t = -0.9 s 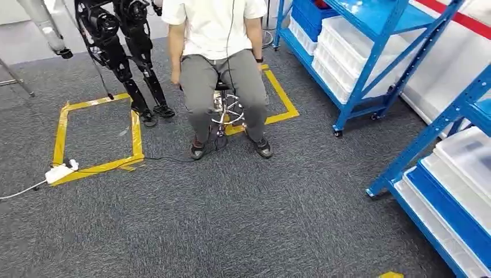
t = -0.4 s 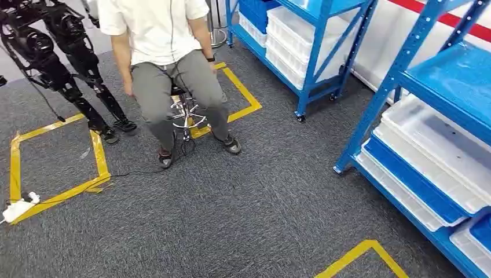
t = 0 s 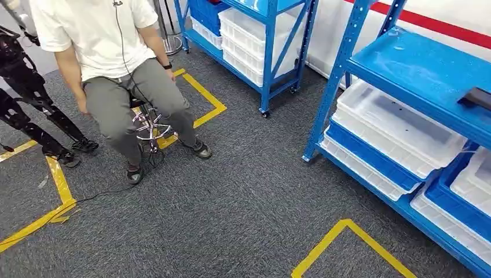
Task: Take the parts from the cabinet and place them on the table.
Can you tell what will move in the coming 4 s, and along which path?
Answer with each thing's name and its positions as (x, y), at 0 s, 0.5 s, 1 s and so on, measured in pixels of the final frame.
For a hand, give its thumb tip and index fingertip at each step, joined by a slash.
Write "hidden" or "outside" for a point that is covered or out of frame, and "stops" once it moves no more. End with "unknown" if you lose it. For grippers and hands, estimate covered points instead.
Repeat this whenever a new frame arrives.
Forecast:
seated person's left hand (as seen in image): (87, 109)/(85, 114) (44, 135)/(44, 141) outside outside outside outside outside outside outside
seated person's right hand (as seen in image): (171, 78)/(175, 82) (130, 88)/(135, 93) (74, 111)/(80, 116) (30, 139)/(36, 142) (4, 156)/(9, 158) outside outside outside outside
standing person's hand: outside outside (478, 85)/(460, 92) (479, 144)/(474, 152) (480, 180)/(483, 188) outside outside outside outside

